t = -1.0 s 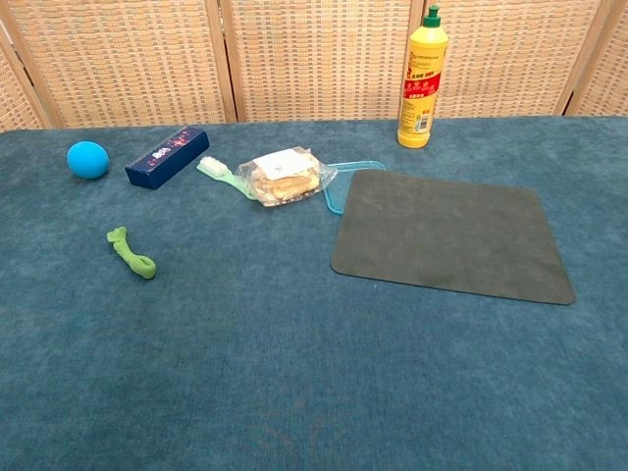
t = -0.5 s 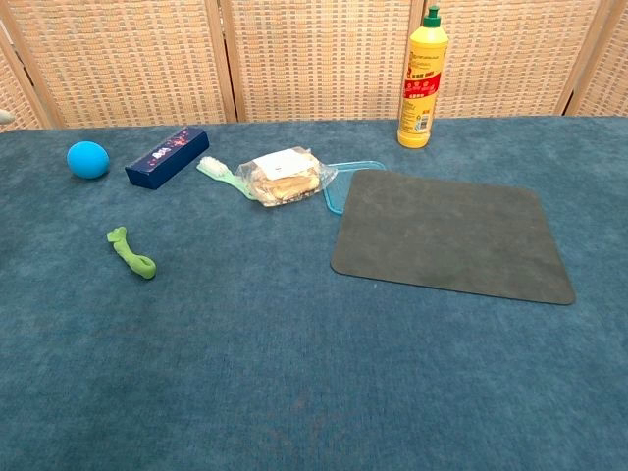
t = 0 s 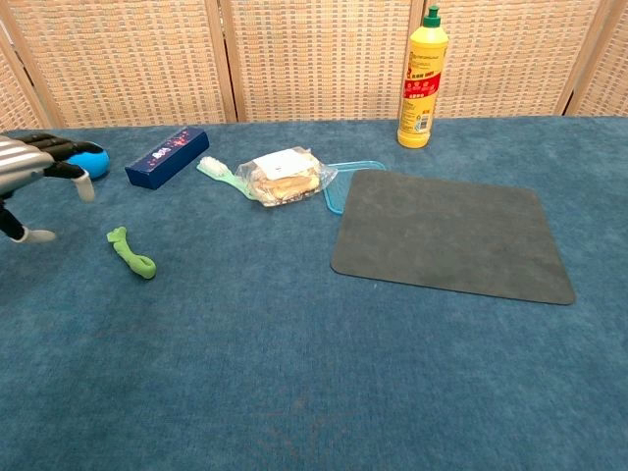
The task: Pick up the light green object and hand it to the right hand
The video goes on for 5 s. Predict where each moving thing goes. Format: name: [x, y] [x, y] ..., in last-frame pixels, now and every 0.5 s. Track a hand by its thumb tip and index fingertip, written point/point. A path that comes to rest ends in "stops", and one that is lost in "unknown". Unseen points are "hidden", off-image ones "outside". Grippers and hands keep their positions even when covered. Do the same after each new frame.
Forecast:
light green modeling clay: [132, 255] [132, 255] [132, 255] [132, 257] [138, 247] [168, 183] [270, 120] [348, 126] [385, 135] [394, 138] [403, 139]
left robot hand: [53, 235]/[88, 199] [91, 240]/[115, 218] [108, 243]/[129, 228] [110, 244]/[121, 233] [108, 233]/[117, 227] [142, 195]/[152, 184] [249, 153]/[253, 140] [320, 158]/[323, 147] [353, 166]/[355, 155] [363, 168]/[363, 157] [371, 169]/[371, 157]
right robot hand: outside outside outside outside outside outside [626, 113]/[603, 46] [544, 141]/[498, 80] [482, 142]/[447, 97] [452, 146]/[424, 108] [434, 145]/[410, 111]

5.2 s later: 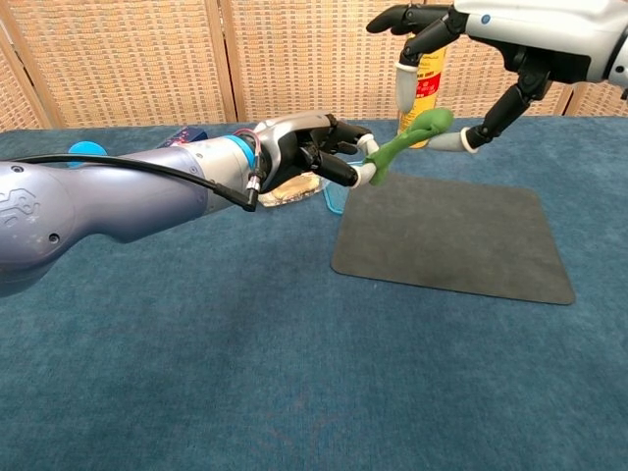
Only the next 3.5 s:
light green modeling clay: [408, 139] [412, 141] [417, 145] [420, 141] [413, 137] [399, 135] [425, 141] [576, 192]
left robot hand: [375, 169]/[376, 157] [376, 172]/[377, 160] [379, 175]/[380, 163] [373, 173]/[374, 162] [341, 170]/[344, 161] [258, 162]/[265, 155] [149, 146]/[157, 142] [76, 128]/[86, 126]
right robot hand: [428, 143]/[405, 111] [431, 141]/[411, 116] [433, 137]/[416, 127] [444, 131]/[428, 122] [467, 120]/[452, 111] [514, 112]/[498, 105] [575, 100]/[560, 96] [626, 86]/[619, 80]

